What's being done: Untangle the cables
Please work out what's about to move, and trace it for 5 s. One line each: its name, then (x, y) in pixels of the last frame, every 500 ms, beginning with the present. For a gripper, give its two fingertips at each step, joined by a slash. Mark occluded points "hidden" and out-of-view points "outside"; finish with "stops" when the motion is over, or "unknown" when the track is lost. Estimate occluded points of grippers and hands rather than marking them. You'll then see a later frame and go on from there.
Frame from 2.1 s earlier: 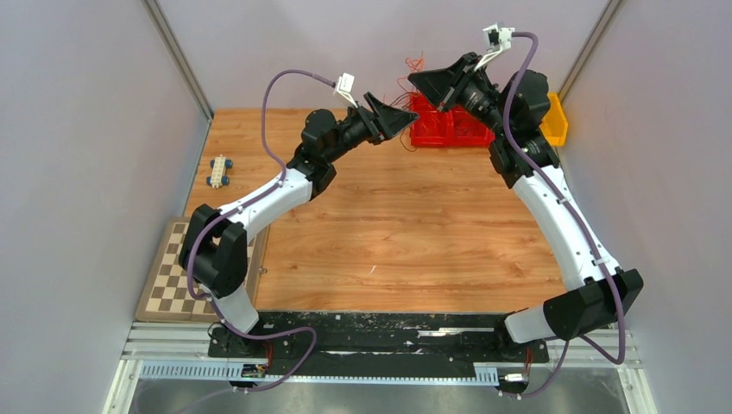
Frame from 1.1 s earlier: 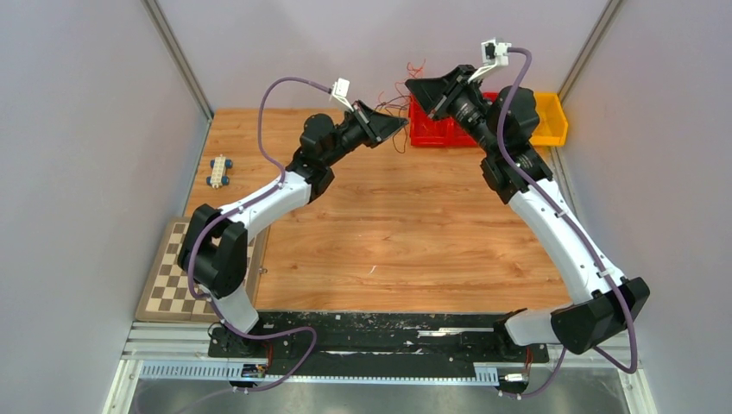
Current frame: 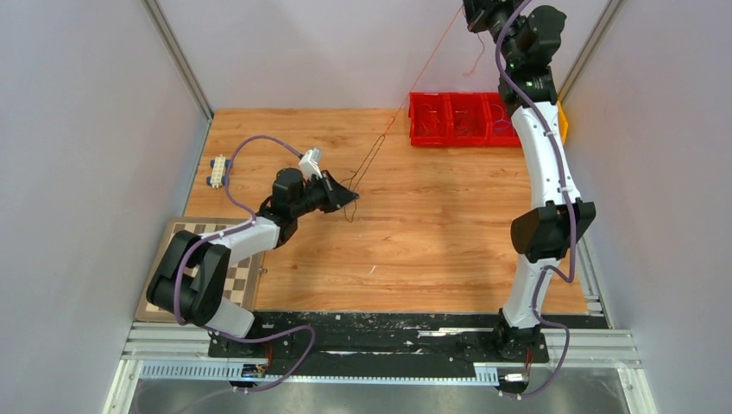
thin orange cable: (439, 56) (465, 40) (476, 56) (470, 73) (458, 84) (444, 84) (441, 90) (432, 106) (430, 115) (430, 121) (430, 121)
thin dark brown cable: (361, 178) (343, 214) (345, 207) (348, 201) (350, 197) stops
robot's left gripper: (357, 195)/(357, 195) (343, 220)/(343, 220) (343, 215)/(343, 215) (351, 203)/(351, 203) (353, 203)/(353, 203) (352, 202)/(352, 202) stops
robot's right gripper: outside outside outside (472, 4)/(473, 4) (456, 28)/(457, 28) (455, 20)/(455, 20) (448, 31)/(448, 30) (429, 65)/(430, 65) (419, 76)/(420, 76) (422, 93)/(423, 92) (420, 118)/(421, 118)

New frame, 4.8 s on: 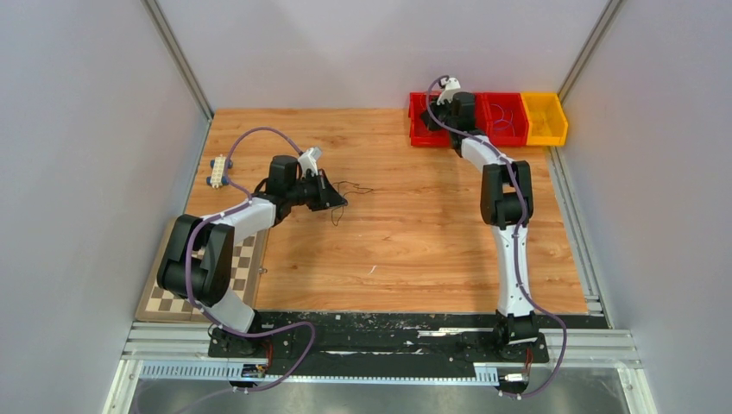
thin dark brown cable: (347, 196) (347, 195) (347, 194) (349, 193) (369, 189) (395, 195) (395, 196) (436, 132) (472, 75) (472, 82) (469, 105)
robot's left gripper: (346, 202)/(346, 202) (347, 201)/(347, 201) (347, 200)/(347, 200) (347, 199)/(347, 199) (369, 186)/(369, 186) (395, 193)/(395, 193) (395, 192)/(396, 194) (364, 172)/(379, 192) (344, 176)/(364, 189) (337, 176)/(358, 187) (336, 178)/(357, 187)
robot's right gripper: (421, 116)/(422, 116) (417, 121)/(419, 120) (415, 106)/(430, 101) (410, 107)/(435, 96) (409, 145)/(417, 130) (393, 177)/(396, 163) (393, 177)/(393, 177) (438, 119)/(439, 119) (477, 68)/(478, 68) (480, 73)/(480, 73) (477, 103)/(477, 103)

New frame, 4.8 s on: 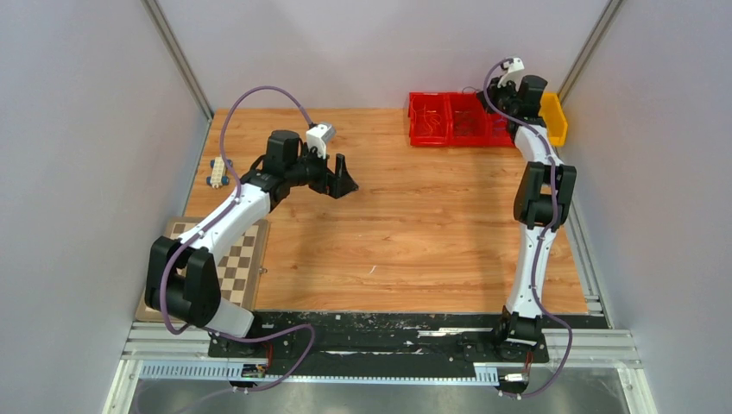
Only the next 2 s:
thin dark brown cable: (470, 101) (467, 113) (464, 121) stops
robot's left gripper: (336, 177)/(357, 187) (335, 179)/(356, 188) (328, 178)/(351, 186) (297, 147)/(325, 157) (276, 190)/(305, 199)
robot's right gripper: (478, 95)/(479, 95) (468, 116)/(473, 114) (461, 109)/(484, 100) (480, 76)/(513, 60) (466, 183)/(494, 174)

